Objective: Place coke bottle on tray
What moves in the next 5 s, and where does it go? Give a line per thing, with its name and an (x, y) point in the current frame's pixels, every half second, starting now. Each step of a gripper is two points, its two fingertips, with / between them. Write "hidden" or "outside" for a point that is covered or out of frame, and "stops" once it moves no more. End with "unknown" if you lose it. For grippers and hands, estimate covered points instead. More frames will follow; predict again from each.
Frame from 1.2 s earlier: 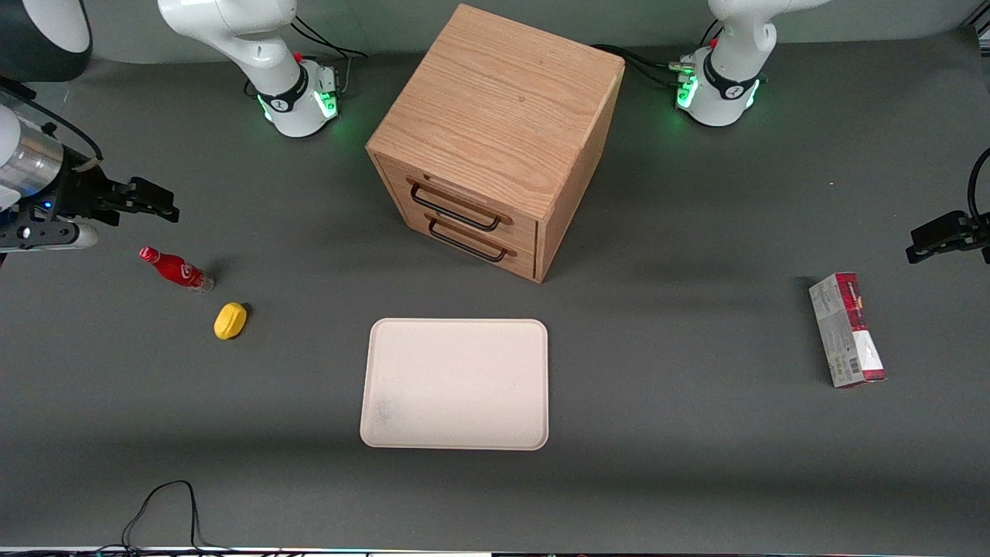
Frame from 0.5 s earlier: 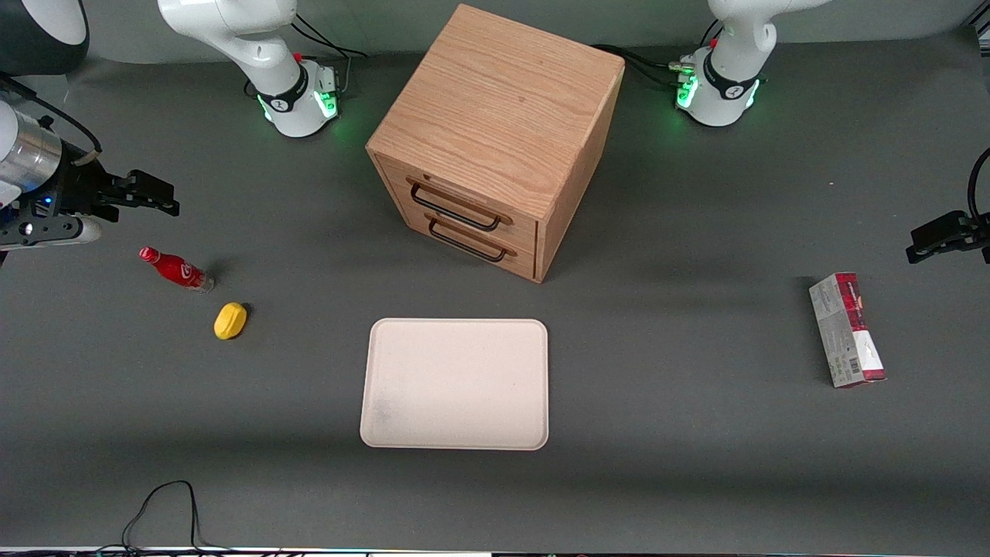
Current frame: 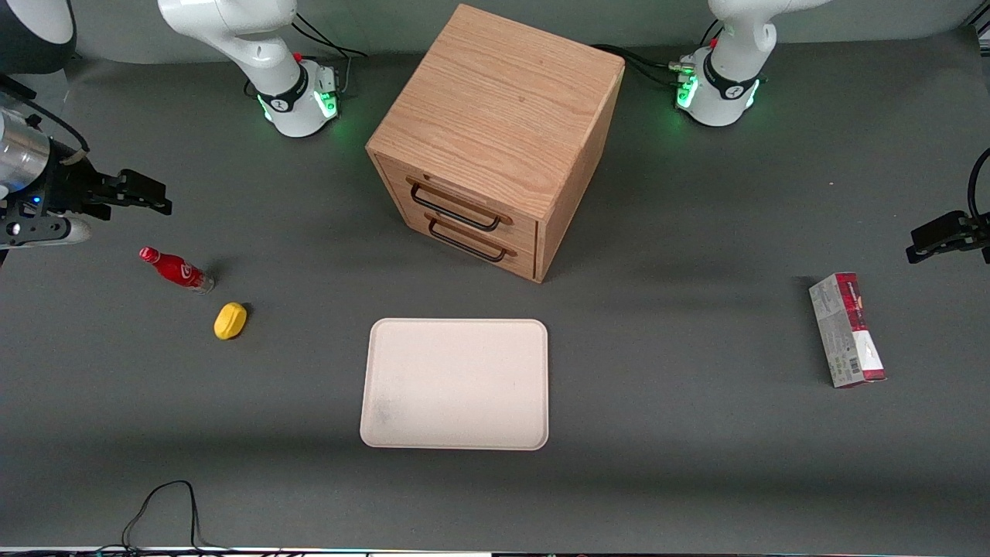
red coke bottle: (178, 271) (178, 271) (178, 271) (178, 271) (178, 271) (178, 271) (172, 270) (157, 266) (142, 263) (126, 267) (129, 284)
gripper: (113, 215)/(169, 210) (26, 215)/(81, 209) (27, 220)/(79, 212) (85, 241)/(130, 235) (120, 248)/(161, 244) (128, 256)/(167, 251) (132, 260)/(169, 256) (147, 260)/(161, 258) (132, 257)/(147, 255) (50, 238)/(70, 236) (88, 274)/(107, 273)

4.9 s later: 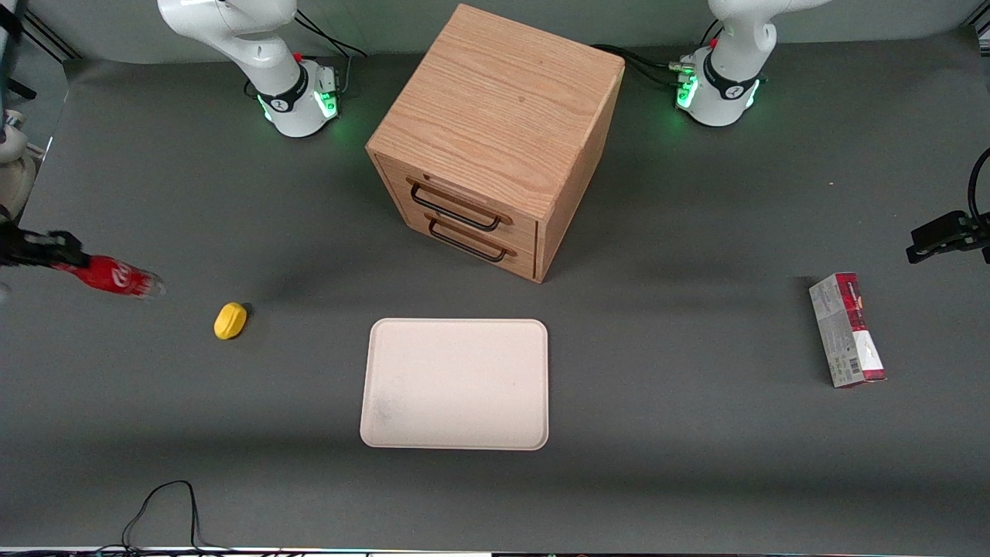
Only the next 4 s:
red coke bottle: (111, 275) (238, 337) (346, 389) (373, 407) stops
gripper: (69, 264)/(89, 263) (209, 332)/(226, 334) (320, 383)/(335, 388) (350, 394)/(365, 400) (344, 396)/(370, 404) (330, 394)/(375, 408) (243, 354)/(293, 363) (116, 261)/(169, 259) (119, 238)/(176, 232)

